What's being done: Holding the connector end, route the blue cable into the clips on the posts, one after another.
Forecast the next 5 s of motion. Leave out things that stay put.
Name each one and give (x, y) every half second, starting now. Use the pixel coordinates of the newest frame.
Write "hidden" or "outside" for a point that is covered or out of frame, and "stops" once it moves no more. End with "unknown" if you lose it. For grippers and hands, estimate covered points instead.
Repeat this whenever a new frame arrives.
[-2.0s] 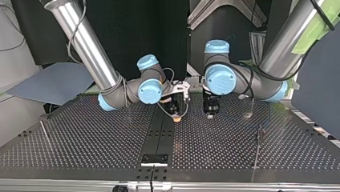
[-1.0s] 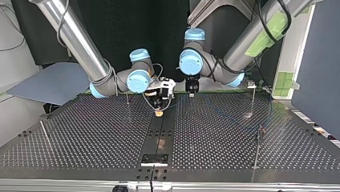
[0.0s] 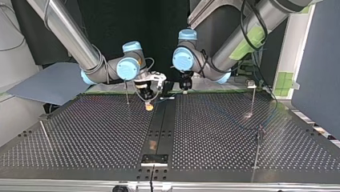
blue cable: (226, 114) (225, 111) (224, 109) (220, 106) (217, 107) (216, 103) (215, 101) (214, 100) (212, 100) (210, 101) (209, 102)
robot's left gripper: (184, 91) (184, 91) (180, 89) (174, 83) (167, 73) (167, 65) (160, 67) (153, 66) (147, 66) (150, 70) (146, 67)
robot's right gripper: (150, 104) (149, 97) (147, 87) (143, 73) (133, 69) (125, 63) (121, 56) (113, 54) (107, 68) (107, 64) (106, 61)

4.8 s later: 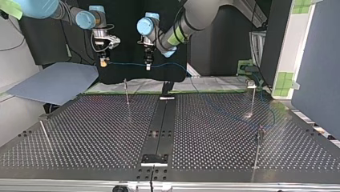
robot's left gripper: (147, 68) (142, 67) (136, 69) (137, 70) (132, 76) (133, 75) (134, 74) (130, 77) (129, 80) (131, 81) (133, 85)
robot's right gripper: (105, 62) (107, 62) (109, 65) (105, 68) (102, 69) (97, 71) (96, 73) (99, 74) (97, 76) (97, 78) (97, 81)

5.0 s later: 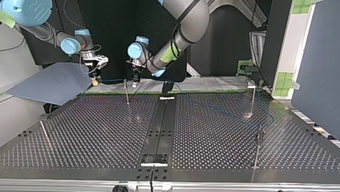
robot's left gripper: (133, 85) (132, 86) (135, 86) (134, 87) (135, 91) (137, 93) (133, 91) (139, 94) (141, 96) (136, 91) (139, 88)
robot's right gripper: (97, 81) (98, 82) (97, 84) (96, 85) (95, 88) (94, 89) (94, 91) (94, 91) (88, 92) (90, 93) (93, 91)

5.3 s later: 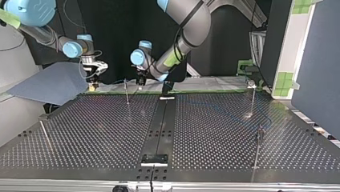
robot's left gripper: (139, 87) (137, 85) (138, 85) (134, 84) (134, 79) (137, 79) (137, 82) (135, 85) (134, 86) (137, 88) (133, 93)
robot's right gripper: (94, 86) (93, 81) (91, 79) (87, 75) (87, 76) (87, 78) (91, 80) (90, 84) (91, 84) (92, 86) (91, 89)

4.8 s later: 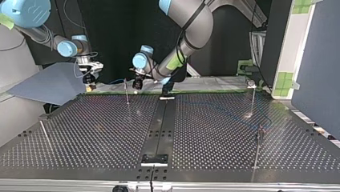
robot's left gripper: (134, 91) (136, 95) (138, 97) (140, 99) (140, 100) (139, 98) (140, 94) (141, 89) (132, 85) (136, 73) (132, 75)
robot's right gripper: (91, 88) (90, 91) (89, 94) stops

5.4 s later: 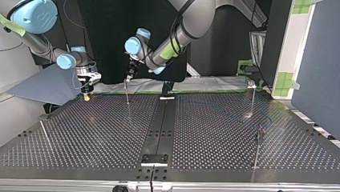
robot's left gripper: (128, 77) (129, 76) (130, 75) (130, 74) (130, 74) (130, 74) (127, 71) (119, 68) (125, 68) (135, 78) (148, 86)

